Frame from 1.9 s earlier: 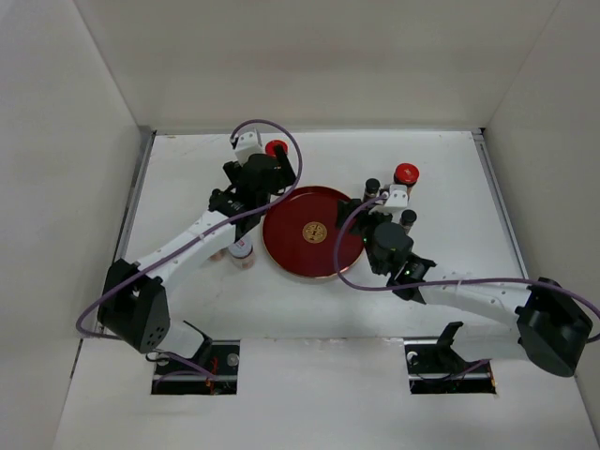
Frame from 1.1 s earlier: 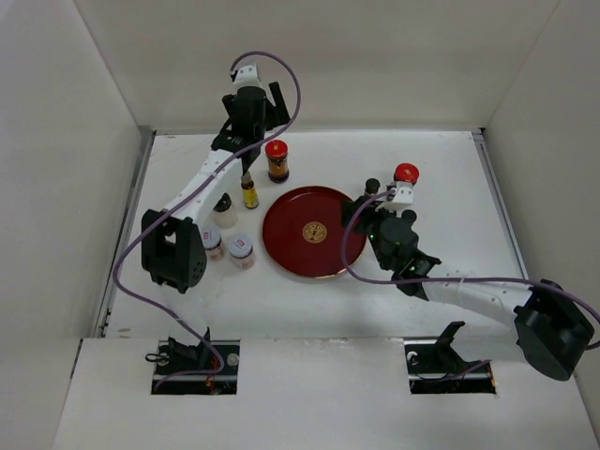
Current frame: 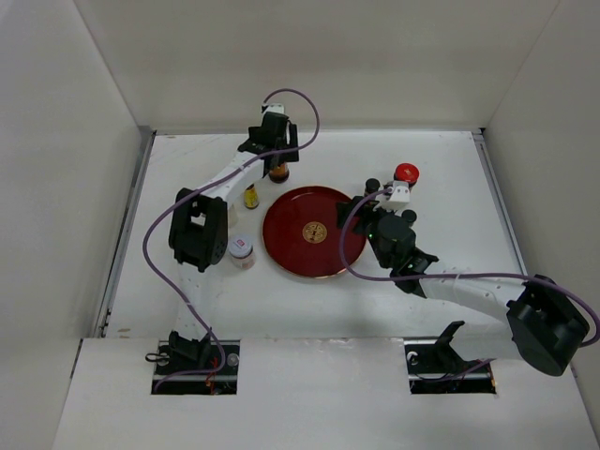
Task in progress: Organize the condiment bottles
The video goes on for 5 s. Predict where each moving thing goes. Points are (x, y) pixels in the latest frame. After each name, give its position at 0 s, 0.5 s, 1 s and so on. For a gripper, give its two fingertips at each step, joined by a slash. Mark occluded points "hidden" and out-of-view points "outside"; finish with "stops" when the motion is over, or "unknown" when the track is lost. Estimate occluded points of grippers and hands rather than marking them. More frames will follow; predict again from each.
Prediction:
red-lidded sauce jar: (277, 160) (279, 160) (287, 160) (306, 153) (312, 184) stops
small yellow-label bottle: (248, 190) (248, 190) (248, 190) (248, 190) (248, 190) (248, 190) (248, 190) (248, 190) (248, 190) (249, 191) (274, 191)
robot's left gripper: (265, 156)/(290, 155) (269, 155)/(290, 155) (276, 155)/(298, 156) (292, 145)/(316, 148) (300, 177)/(323, 181) (300, 179)/(322, 183) (293, 159)/(326, 162) (241, 155)/(268, 151) (239, 173)/(253, 170) (241, 175)/(250, 173) (262, 172)/(272, 171)
robot's right gripper: (338, 202)/(364, 203) (340, 201)/(365, 202) (344, 198)/(370, 201) (355, 197)/(380, 202) (366, 196)/(390, 204) (365, 197)/(389, 206) (364, 197)/(389, 206) (362, 198)/(387, 207) stops

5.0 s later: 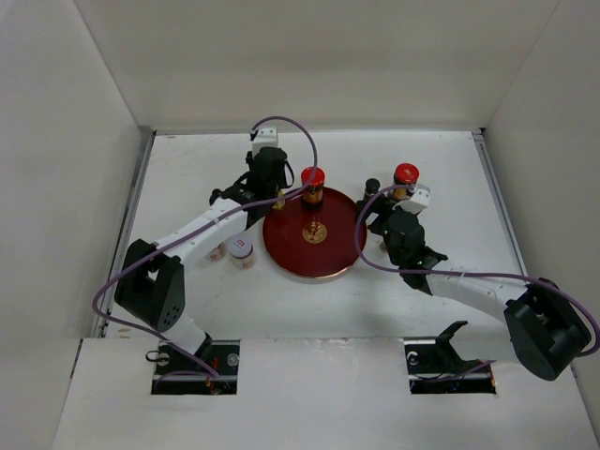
small yellow-label bottle: (277, 191) (288, 196) (292, 198) stops
white shaker with black cap: (223, 209) (223, 209) (223, 209) hidden hidden hidden hidden hidden (282, 223) stops
robot's left gripper: (266, 173)/(276, 172) (285, 181)/(294, 181) (271, 175)/(301, 173) (218, 188)/(234, 182) (208, 205)/(233, 195) (215, 206)/(234, 199) (249, 193)/(271, 191) (266, 208)/(287, 207) (271, 217)/(291, 217) (267, 209)/(299, 208) (260, 211)/(289, 212)
robot's right gripper: (359, 201)/(384, 209) (358, 202)/(382, 209) (357, 202)/(382, 210) (356, 202)/(380, 210) (354, 202)/(379, 210) (354, 202)/(379, 210) (354, 204)/(379, 210) (354, 203)/(379, 210) (357, 198)/(380, 203) (372, 182)/(380, 185) (364, 183)/(388, 187)

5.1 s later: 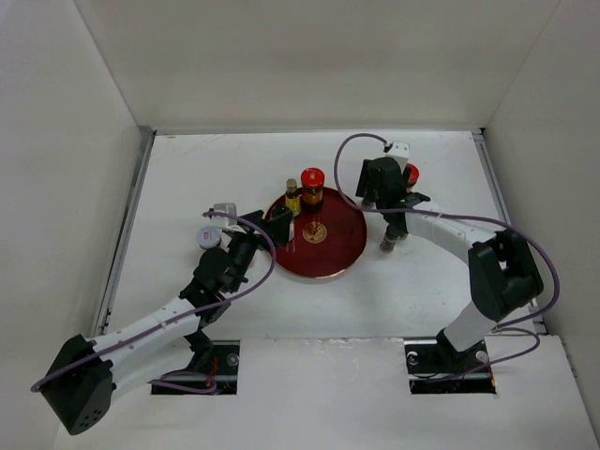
black-capped spice jar: (370, 193) (370, 193) (364, 192) (339, 196) (337, 199) (336, 201) (336, 201) (336, 201) (336, 201) hidden hidden
red-lidded sauce jar: (403, 184) (403, 184) (403, 184) (403, 184) (403, 184) (403, 184) (402, 184) (399, 181) (381, 171) (323, 211) (315, 215)
robot's right gripper: (365, 183)/(389, 188) (368, 183)/(383, 185) (362, 177)/(376, 178) (334, 190)/(348, 189) (328, 190)/(353, 189) (397, 162)/(426, 172) (394, 172)/(420, 179) (396, 174)/(419, 180) (370, 157)/(397, 160) (307, 211)/(330, 204) (300, 204)/(323, 198)

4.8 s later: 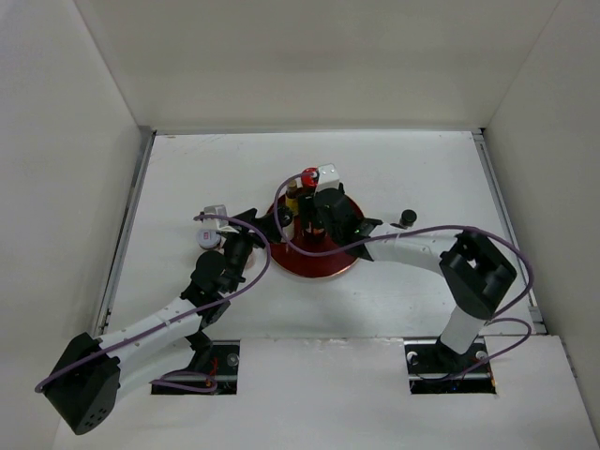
black-capped spice jar: (406, 224) (406, 224) (406, 224) hidden hidden (406, 208) (385, 208) (364, 209) (350, 209) stops
robot's right gripper: (301, 209)/(324, 203) (299, 199)/(324, 194) (346, 189)/(353, 188) (398, 202)/(423, 210) (401, 209)/(416, 215) (407, 193)/(421, 199) (354, 186)/(368, 188) (343, 198)/(359, 199) (351, 188)/(375, 191) (383, 221)/(410, 227) (384, 226)/(399, 229)

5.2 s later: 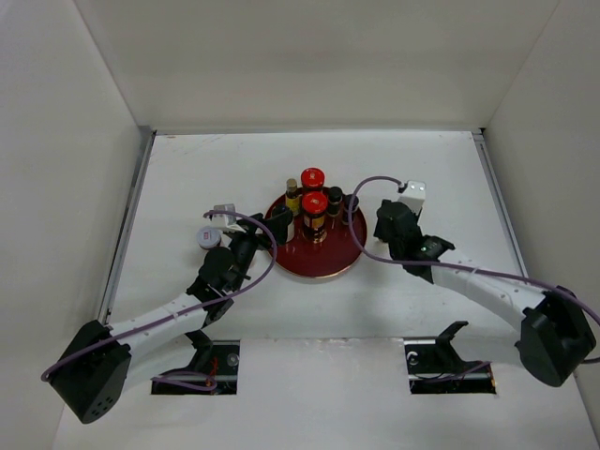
black-capped spice jar: (386, 233) hidden (353, 228) stops
white-lidded jar: (242, 251) (242, 251) (242, 251) (242, 251) hidden hidden hidden hidden (337, 242) stops
robot's left gripper: (260, 213)/(287, 212) (257, 212)/(283, 211) (241, 214)/(269, 208) (223, 239)/(254, 231) (228, 244)/(254, 239) (229, 243)/(252, 241) (259, 222)/(283, 223) (312, 223)/(333, 229) (325, 227)/(346, 235) (314, 214)/(347, 222) (207, 220)/(239, 207)
robot's right gripper: (382, 220)/(397, 222) (350, 216)/(365, 216) (340, 217)/(366, 217) (349, 213)/(379, 215) (346, 216)/(374, 217) (352, 216)/(373, 217) (352, 215)/(374, 217) (375, 209)/(397, 216) stops

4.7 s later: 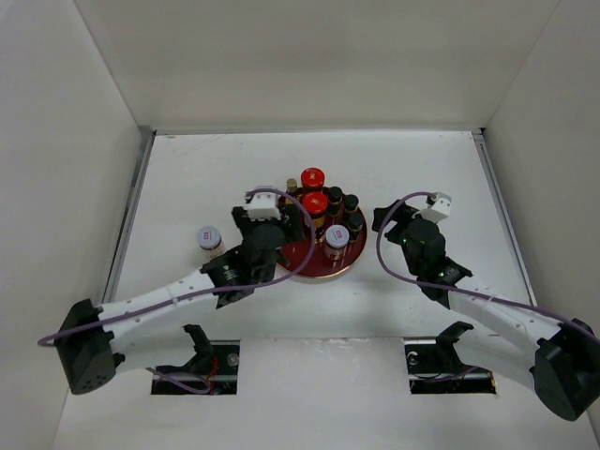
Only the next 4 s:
white-lidded jar: (211, 243) hidden hidden hidden (298, 245) (304, 245) stops
robot's left gripper: (259, 213)/(294, 212) (196, 239)/(225, 226) (197, 242)/(217, 231) (220, 240)/(242, 233) (279, 238)/(302, 240) (295, 235)/(316, 238) (282, 210)/(318, 213) (211, 210)/(239, 192) (210, 237)/(235, 216)
robot's right gripper: (376, 209)/(399, 217) (374, 210)/(397, 219) (371, 212)/(394, 220) (367, 215)/(390, 222) (365, 215)/(389, 222) (364, 216)/(388, 222) (369, 212)/(393, 220) (392, 218)/(392, 218) (393, 221)/(398, 224)

